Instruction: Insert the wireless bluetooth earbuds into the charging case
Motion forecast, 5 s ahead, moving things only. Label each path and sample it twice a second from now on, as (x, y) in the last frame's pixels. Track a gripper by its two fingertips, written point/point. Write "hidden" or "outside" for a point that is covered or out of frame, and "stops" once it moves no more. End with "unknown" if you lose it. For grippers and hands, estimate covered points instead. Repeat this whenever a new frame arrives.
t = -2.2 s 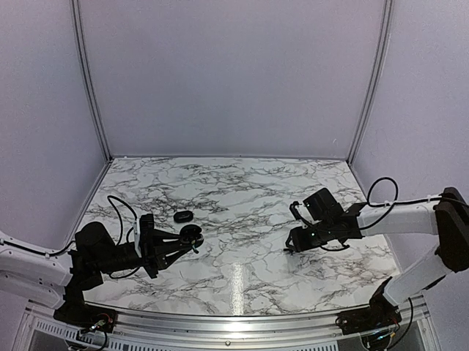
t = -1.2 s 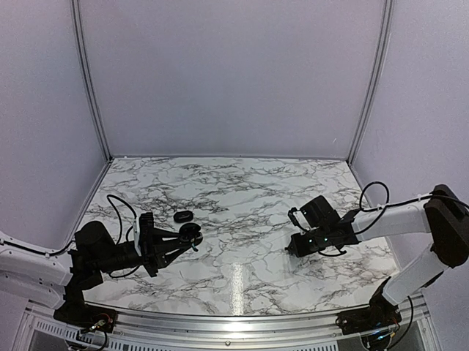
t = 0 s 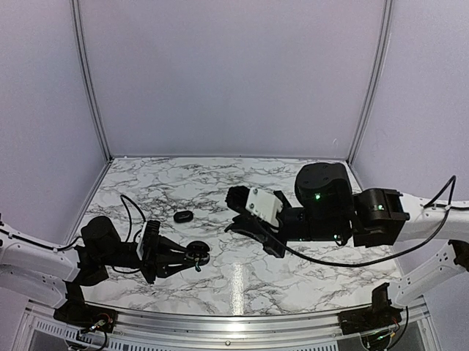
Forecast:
black wireless earbud: (227, 229) (219, 246) hidden hidden hidden hidden hidden hidden hidden hidden hidden
robot's right gripper: (233, 228)/(234, 221) (222, 248)/(223, 241) (220, 245)/(221, 238) (216, 249)/(217, 243) (213, 252)/(213, 245) (212, 257)/(211, 250) (209, 268)/(208, 256) (209, 272)/(207, 254) (210, 262)/(211, 233) (216, 247)/(224, 216) (208, 258)/(214, 227)

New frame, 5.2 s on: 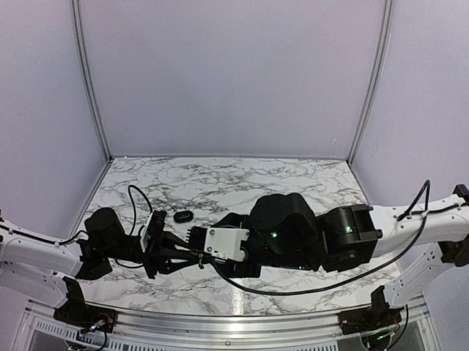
robot's left gripper: (199, 252)/(198, 259) (199, 252)/(198, 259) (201, 254)/(199, 261) (201, 255)/(200, 263) (203, 257)/(201, 264) (203, 258)/(201, 265) (203, 258)/(201, 265) (205, 257)/(202, 264) (206, 258)/(203, 265) stops
robot's right gripper: (208, 260)/(213, 228) (204, 267)/(207, 234) (197, 256)/(203, 223) (197, 259)/(201, 225) (205, 264)/(208, 230) (206, 268)/(208, 235) (205, 268)/(207, 236) (201, 265)/(203, 233) (201, 265)/(203, 234) (197, 260)/(200, 230) (196, 259)/(200, 230)

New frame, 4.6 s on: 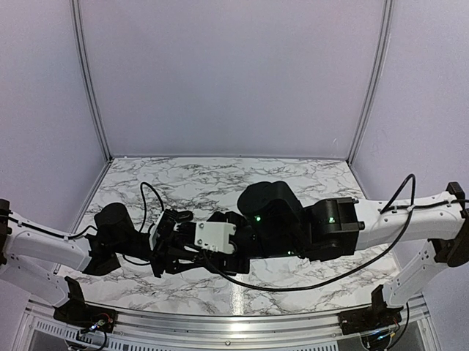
robot's right gripper: (197, 260)/(200, 229) (196, 258)/(200, 229) (196, 255)/(202, 228) (201, 230)/(212, 208) (203, 234)/(212, 211) (197, 245)/(199, 236) (200, 247)/(201, 246) (207, 257)/(208, 252) (205, 242)/(208, 233) (205, 249)/(208, 241) (205, 246)/(208, 238)

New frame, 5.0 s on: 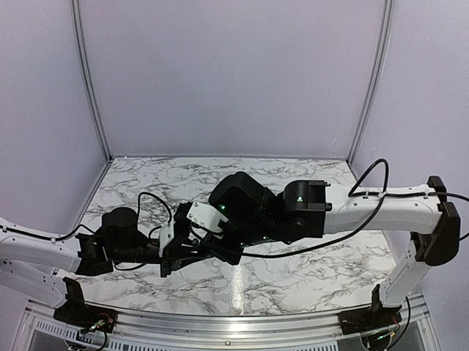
round black charging case: (208, 247) (208, 243) (208, 239) (208, 239) (207, 237) (206, 235) (207, 234) (207, 233) (208, 233) (210, 237) (209, 237)
robot's left gripper: (203, 248)/(204, 256) (201, 243)/(203, 250) (202, 242)/(203, 249) (202, 242)/(203, 249) (201, 241)/(203, 248) (200, 235)/(202, 242) (201, 234)/(203, 241) (202, 236)/(204, 243) (203, 235)/(205, 242) (205, 241)/(207, 248) (204, 239)/(206, 247)
robot's right gripper: (205, 246)/(208, 239) (206, 246)/(209, 240) (207, 245)/(212, 236) (204, 241)/(209, 231) (204, 240)/(206, 235) (208, 237)/(208, 236) (208, 237)/(212, 229) (201, 238)/(206, 230) (201, 237)/(206, 228) (199, 236)/(206, 226) (200, 232)/(205, 225)

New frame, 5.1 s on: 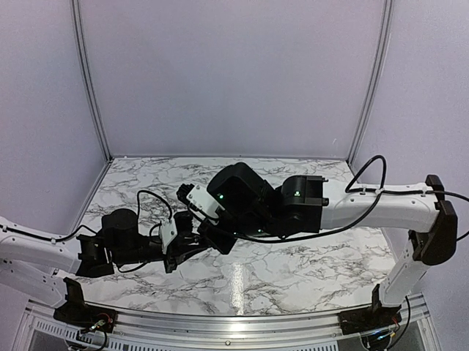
round black charging case: (209, 237) (208, 232) (207, 230) (207, 229) (207, 222) stops
robot's left gripper: (203, 238)/(206, 245) (202, 234)/(204, 241) (202, 232)/(204, 240) (203, 232)/(205, 239) (200, 225)/(203, 231) stops
robot's right gripper: (201, 231)/(205, 225) (206, 236)/(209, 232) (205, 226)/(213, 214) (195, 232)/(201, 222) (198, 224)/(205, 215) (192, 226)/(200, 218) (194, 226)/(201, 219) (199, 220)/(202, 218) (201, 220)/(205, 216) (201, 223)/(208, 217) (200, 226)/(208, 218)

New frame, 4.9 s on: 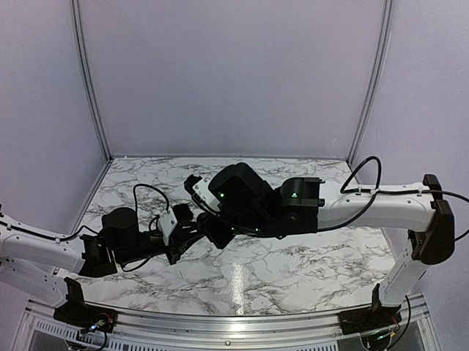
round black charging case: (208, 223) (208, 222) (207, 222) (208, 222) (208, 222) (210, 230) (211, 239) stops
robot's left gripper: (201, 226)/(205, 233) (201, 225)/(205, 232) (201, 224)/(204, 230) (200, 224)/(204, 231) (201, 225)/(205, 231) (204, 229)/(207, 236) (207, 241)/(208, 249) stops
robot's right gripper: (200, 225)/(208, 218) (197, 226)/(208, 217) (200, 222)/(209, 215) (202, 221)/(209, 216) (202, 224)/(213, 215) (204, 215)/(220, 195) (206, 235)/(214, 209) (205, 254)/(208, 231) (207, 259)/(209, 234) (207, 258)/(211, 232) (208, 257)/(213, 231)

